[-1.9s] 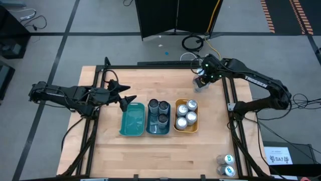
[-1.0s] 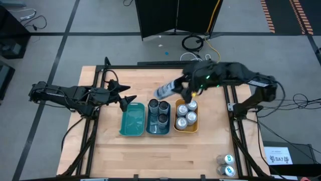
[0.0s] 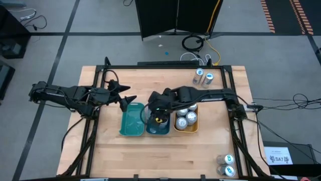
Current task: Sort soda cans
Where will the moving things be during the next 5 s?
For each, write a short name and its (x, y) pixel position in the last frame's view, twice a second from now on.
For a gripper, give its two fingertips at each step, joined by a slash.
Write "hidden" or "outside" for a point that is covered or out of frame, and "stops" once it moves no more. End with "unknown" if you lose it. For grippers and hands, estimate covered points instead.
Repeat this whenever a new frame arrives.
robot's right gripper: (152, 112)/(157, 104) (151, 116)/(155, 108) (150, 119)/(154, 111) (150, 121)/(154, 112) (150, 121)/(154, 112) (151, 116)/(157, 107) (167, 115)/(175, 107) (173, 135)/(183, 129) (186, 157)/(197, 154) (209, 163)/(221, 161) (222, 151)/(233, 148)

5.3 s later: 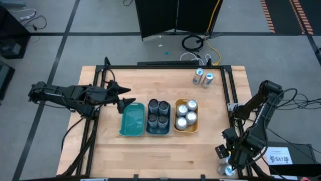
silver can with blue tab: (225, 159) (225, 159) hidden hidden hidden hidden hidden (200, 151) (189, 149) (177, 146) (164, 141)
robot's left gripper: (131, 90)/(136, 99) (132, 90)/(136, 99) (132, 90)/(136, 99) (131, 90)/(136, 99) (131, 90)/(136, 99) (131, 90)/(136, 99) (132, 89)/(136, 99) (132, 91)/(136, 102) (136, 104)/(138, 116) (144, 114)/(145, 127) (145, 120)/(146, 133)
robot's right gripper: (223, 151)/(233, 147) (224, 147)/(235, 142) (219, 152)/(232, 148) (220, 160)/(233, 156) (223, 162)/(232, 158) (224, 158)/(232, 155) (213, 154)/(220, 151) (200, 152)/(206, 148) (191, 149)/(196, 145) (183, 148)/(187, 143) (170, 141)/(173, 136)

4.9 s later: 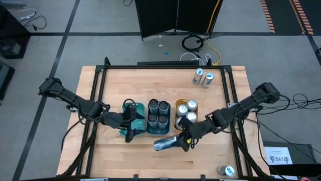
silver can with blue tab: (166, 143) (157, 130) (145, 125) (144, 123) (143, 122) (143, 122) (144, 120) (142, 115) (129, 105) (132, 102) (137, 106)
robot's left gripper: (146, 118)/(146, 131) (142, 123)/(142, 135) (141, 121)/(141, 133) (142, 121)/(142, 133) (143, 120)/(143, 129) (143, 120)/(143, 129) (143, 120)/(143, 129) (141, 113)/(144, 121) (127, 101)/(133, 107) (132, 100)/(138, 105) (137, 105)/(143, 108)
robot's right gripper: (172, 144)/(175, 139) (163, 132)/(166, 126) (149, 127)/(152, 119) (145, 126)/(148, 119) (146, 125)/(149, 118) (145, 125)/(148, 117) (144, 123)/(148, 114) (156, 118)/(161, 107) (181, 122)/(190, 111) (185, 135)/(194, 125) (187, 137)/(195, 127)

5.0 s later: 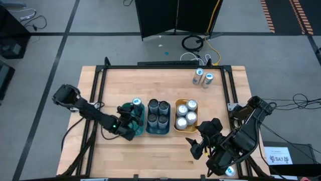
robot's left gripper: (137, 105)/(143, 108) (138, 105)/(144, 108) (137, 102)/(144, 106) (136, 102)/(144, 106) (137, 103)/(145, 107) (136, 98)/(143, 104) (133, 96)/(139, 103) (134, 97)/(138, 105) (134, 89)/(139, 99) stops
robot's right gripper: (187, 137)/(195, 127) (186, 139)/(195, 128) (185, 140)/(194, 130) (184, 141)/(193, 131) (184, 142)/(192, 131) (184, 142)/(192, 131) (184, 142)/(192, 131) (195, 149)/(206, 143) (215, 165)/(228, 160) (220, 166)/(233, 162) (222, 173)/(231, 165)

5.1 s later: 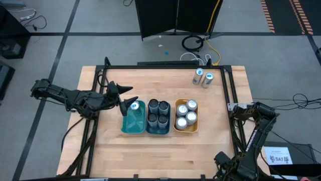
silver can with blue tab: hidden hidden hidden (173, 142) hidden hidden hidden hidden hidden hidden (167, 142)
robot's left gripper: (134, 88)/(138, 97) (134, 89)/(139, 98) (136, 95)/(139, 105) (135, 100)/(137, 111) stops
robot's right gripper: (223, 175)/(233, 166) (226, 176)/(232, 169) (208, 161)/(214, 155) (179, 145)/(184, 139) (171, 142)/(176, 136) (173, 142)/(179, 135) (170, 142)/(177, 136) (169, 142)/(177, 137) (168, 143)/(176, 137) stops

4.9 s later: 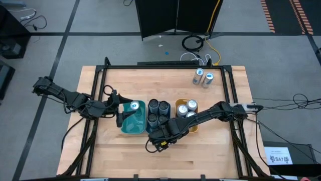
robot's left gripper: (134, 101)/(136, 112) (134, 101)/(136, 112) (134, 101)/(136, 112) (137, 105)/(139, 116) (149, 114)/(151, 126) (166, 126)/(167, 139) (169, 138)/(170, 150) (169, 136)/(171, 148) (168, 136)/(170, 148) (168, 136)/(171, 147) (170, 137)/(174, 148)
robot's right gripper: (167, 143)/(175, 138) (166, 144)/(175, 138) (165, 145)/(174, 138) (176, 144)/(184, 134) (189, 145)/(195, 135) (200, 143)/(203, 134) (201, 143)/(203, 132) stops

